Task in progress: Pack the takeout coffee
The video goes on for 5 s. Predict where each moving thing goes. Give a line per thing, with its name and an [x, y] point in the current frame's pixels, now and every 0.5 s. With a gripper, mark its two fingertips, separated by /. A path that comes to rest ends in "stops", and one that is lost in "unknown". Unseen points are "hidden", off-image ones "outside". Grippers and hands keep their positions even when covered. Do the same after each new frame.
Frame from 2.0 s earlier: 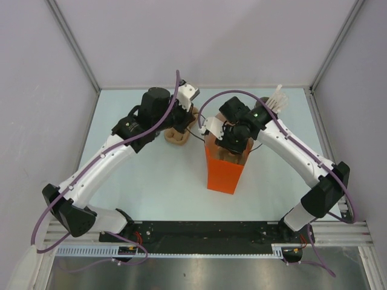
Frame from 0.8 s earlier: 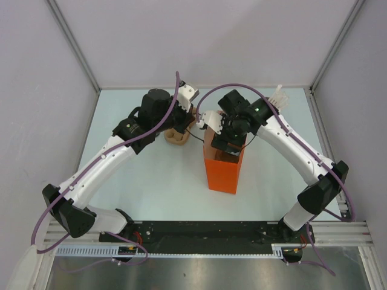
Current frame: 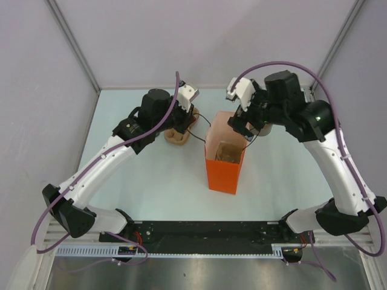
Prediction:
orange paper bag: [226, 153] [228, 153] [229, 153] [229, 153] [229, 153] [225, 151] [243, 163] [255, 171] stops
brown pulp cup carrier: [227, 162] [227, 162] [228, 162] [228, 162] [228, 162] [224, 160] hidden hidden [257, 184] stops
robot's left gripper: [193, 117]/[195, 118] [189, 113]/[200, 122] [185, 110]/[201, 123] [181, 107]/[198, 121] [184, 109]/[198, 120] [192, 104]/[194, 107] [205, 95]/[205, 95] [206, 98]/[217, 112] [211, 109]/[221, 125] [214, 117]/[222, 132] [222, 134]/[222, 134]
robot's right gripper: [234, 129]/[247, 105] [255, 114]/[275, 93] [269, 124]/[290, 103] [273, 136]/[290, 112] [262, 134]/[271, 116] [259, 124]/[259, 124] [266, 124]/[266, 124] [281, 138]/[281, 138] [284, 143]/[284, 143] stops

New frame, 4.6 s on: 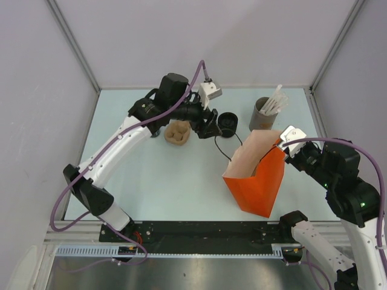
orange paper bag: [256, 173] [255, 173] [229, 149] [199, 159] [163, 154] [133, 159] [116, 156] [115, 155] [114, 154] [113, 156] [117, 154]
brown pulp cup carrier: [257, 184] [256, 184] [229, 155] [202, 166] [166, 162] [133, 167] [116, 160] [115, 157] [114, 159] hidden [115, 161]
robot's left gripper: [214, 119]/[222, 133] [223, 134]/[223, 134] [207, 118]/[207, 118] [169, 116]/[169, 116] [126, 117]/[126, 117] [98, 124]/[98, 124] [88, 125]/[88, 125] [89, 122]/[89, 122] [81, 122]/[81, 122] [74, 123]/[74, 123] [86, 118]/[86, 118]
robot's right gripper: [286, 143]/[286, 143] [286, 143]/[286, 143] [262, 131]/[262, 131] [213, 120]/[213, 120] [174, 122]/[174, 122] [145, 128]/[145, 128] [135, 133]/[135, 133] [136, 131]/[137, 129] [139, 136]/[147, 112] [152, 121]/[163, 96] [163, 120]/[175, 97]

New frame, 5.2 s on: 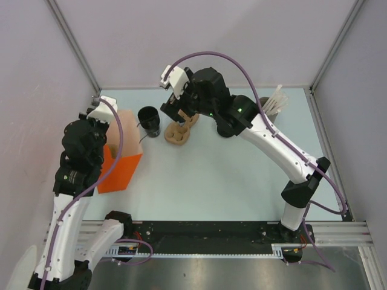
brown pulp cup carrier: [115, 161] [123, 155] hidden hidden hidden hidden hidden hidden hidden hidden hidden
robot's left gripper: [88, 116]/[88, 116] [85, 118]/[88, 119] [66, 116]/[73, 117] [55, 112]/[83, 115] [53, 106]/[87, 108] [80, 122]/[109, 127] [79, 125]/[108, 128] [80, 126]/[109, 128] [82, 127]/[110, 130] stops
robot's right gripper: [168, 112]/[182, 89] [175, 107]/[190, 86] [179, 108]/[194, 87] [178, 109]/[193, 88] [166, 106]/[181, 92] [158, 100]/[169, 94] [157, 107]/[164, 104] [153, 113]/[158, 110] [156, 111]/[158, 109] stops

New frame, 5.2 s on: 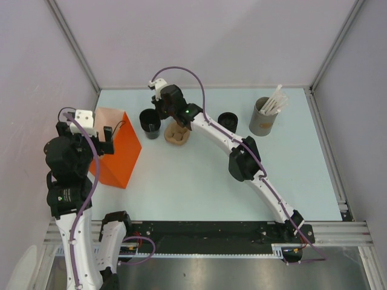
dark translucent cup: [150, 121] [148, 121] [148, 117] [147, 111] [147, 104] [155, 97] [186, 118] [210, 150] [214, 162] [212, 165] [211, 166]
robot's left gripper: [82, 128]/[110, 131] [82, 129]/[110, 131] [83, 129]/[111, 132] [83, 129]/[111, 132] [83, 129]/[111, 132] [84, 129]/[112, 132] [89, 128]/[116, 132] [103, 122]/[127, 130] [130, 122]/[151, 135] stops
robot's right gripper: [157, 111]/[157, 110] [154, 111]/[154, 111] [155, 105]/[155, 105] [156, 101]/[156, 101] [154, 93]/[154, 93] [160, 82]/[160, 82] [192, 105]/[192, 105] [218, 139]/[218, 139] [219, 150]/[219, 150] [217, 152]/[217, 152] [215, 153]/[215, 153]

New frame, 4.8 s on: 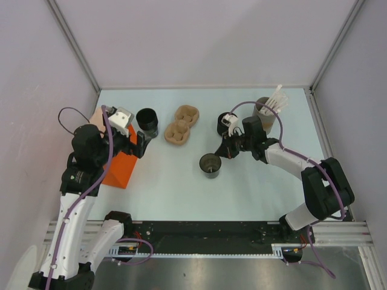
robot's right gripper: [215, 153]/[215, 153] [214, 154]/[216, 152] [214, 148]/[222, 141] [219, 123]/[231, 113] [223, 112]/[235, 106] [227, 118]/[237, 113] [231, 120]/[238, 117] [228, 116]/[237, 113] [213, 118]/[222, 113] [216, 122]/[224, 117] [217, 122]/[225, 118]

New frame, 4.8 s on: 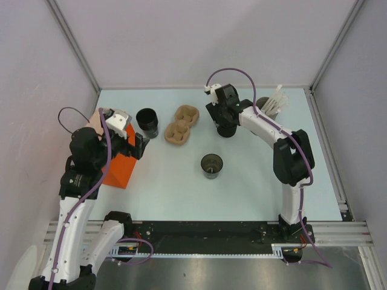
black cup lid: [228, 120] [228, 120] [228, 120] [227, 119] [226, 114] [222, 114] [221, 126] [223, 139] [217, 149] [216, 152] [216, 154]
robot's left gripper: [127, 126]/[149, 138] [127, 126]/[148, 137] [127, 126]/[148, 137] [127, 125]/[148, 137] [128, 124]/[148, 137] [139, 110]/[158, 131] [166, 109]/[176, 134] [193, 129]/[194, 156] [211, 147]/[206, 173] [213, 146]/[210, 168] [214, 148]/[211, 166]
robot's right gripper: [216, 122]/[224, 117] [217, 124]/[225, 120] [219, 125]/[223, 122] [221, 124]/[222, 123] [219, 116]/[220, 116] [216, 119]/[217, 118] [223, 130]/[223, 129] [221, 147]/[221, 146] [215, 153]/[215, 153] [212, 158]/[212, 157] [212, 159]/[212, 158]

